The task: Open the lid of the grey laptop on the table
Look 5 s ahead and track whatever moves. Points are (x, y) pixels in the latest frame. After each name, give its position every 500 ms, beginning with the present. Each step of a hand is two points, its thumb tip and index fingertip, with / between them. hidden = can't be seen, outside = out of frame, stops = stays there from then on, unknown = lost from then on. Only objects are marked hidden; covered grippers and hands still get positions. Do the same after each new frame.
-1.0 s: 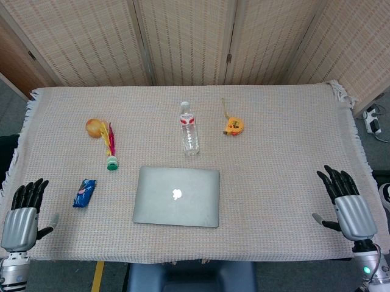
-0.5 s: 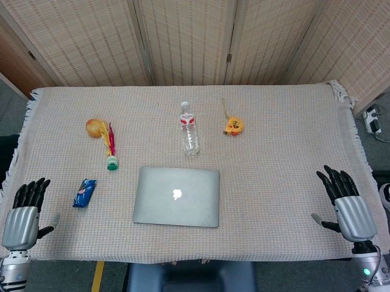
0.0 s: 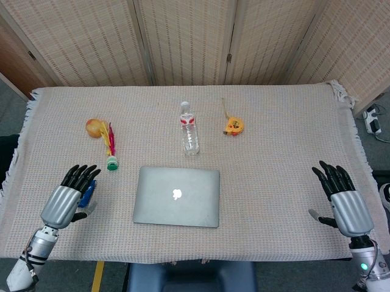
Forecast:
grey laptop: (177, 196) (177, 196) (177, 196) (177, 196) (177, 196) (177, 194) (177, 189) (175, 178) (175, 174) stops
left robot hand: (96, 203)/(100, 170) (148, 218)/(168, 188) (168, 225)/(192, 199) (178, 227)/(202, 202) (180, 226)/(203, 200) (180, 224)/(201, 198) (180, 218)/(199, 196) (180, 202)/(194, 182) (182, 182)/(195, 161) (183, 174)/(196, 151) (181, 169)/(192, 145)
right robot hand: (309, 210)/(313, 168) (308, 210)/(311, 169) (309, 211)/(312, 169) (310, 211)/(314, 170) (311, 212)/(315, 170) (311, 212)/(316, 170) (310, 212)/(314, 171) (305, 217)/(307, 175) (285, 223)/(277, 190) (248, 219)/(229, 201) (218, 215)/(199, 202)

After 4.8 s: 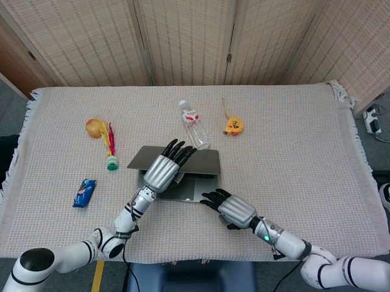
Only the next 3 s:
grey laptop: (175, 173) (175, 172) (174, 170) (174, 163) (174, 157) stops
clear plastic water bottle: (195, 127) (196, 126) (197, 125) (199, 124) (204, 122) stops
left robot hand: (184, 172)/(196, 149) (176, 164)/(187, 138) (167, 152)/(174, 122) (154, 130)/(152, 98) (141, 117)/(134, 85) (134, 119)/(128, 86) (107, 152)/(101, 117)
right robot hand: (220, 216)/(200, 202) (215, 215)/(197, 201) (211, 213)/(193, 200) (209, 212)/(192, 199) (209, 211)/(192, 198) (214, 206)/(195, 192) (251, 197)/(234, 178)

